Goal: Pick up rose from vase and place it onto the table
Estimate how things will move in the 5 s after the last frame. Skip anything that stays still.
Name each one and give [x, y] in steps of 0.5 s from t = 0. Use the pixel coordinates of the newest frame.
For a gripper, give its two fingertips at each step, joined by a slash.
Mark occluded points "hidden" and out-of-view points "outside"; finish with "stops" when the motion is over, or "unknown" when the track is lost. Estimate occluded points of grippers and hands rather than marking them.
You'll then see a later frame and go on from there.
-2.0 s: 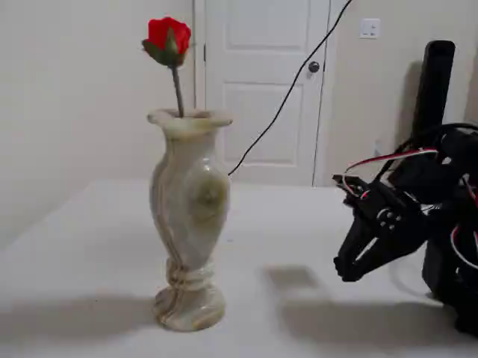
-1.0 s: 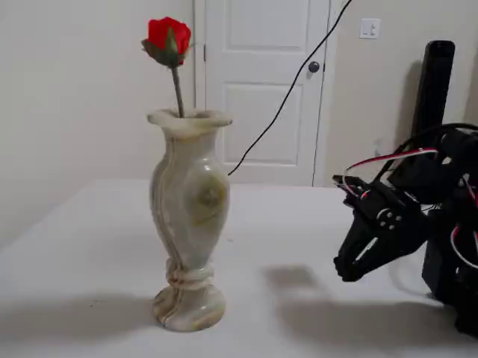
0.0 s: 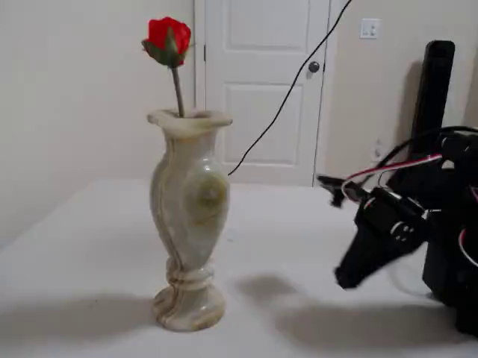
red rose with green stem: [179, 110] [179, 110] [184, 110] [190, 110] [214, 86] [266, 26] [323, 38] [323, 113] [300, 164] [268, 201] [249, 242]
gripper: [344, 289]/[344, 289] [281, 152]/[278, 150] [197, 52]/[186, 41] [160, 89]/[148, 82] [165, 49]/[165, 49] outside outside [304, 90]/[304, 90] [291, 157]/[291, 157] [247, 189]/[246, 190] [225, 226]/[216, 238]

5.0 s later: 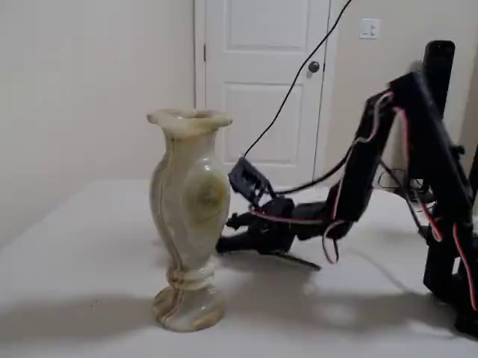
gripper: [225, 224]/[217, 234] [220, 209]/[204, 230] [237, 142]/[217, 144] [303, 159]/[302, 158] [336, 223]/[336, 222] [347, 290]/[346, 290] stops

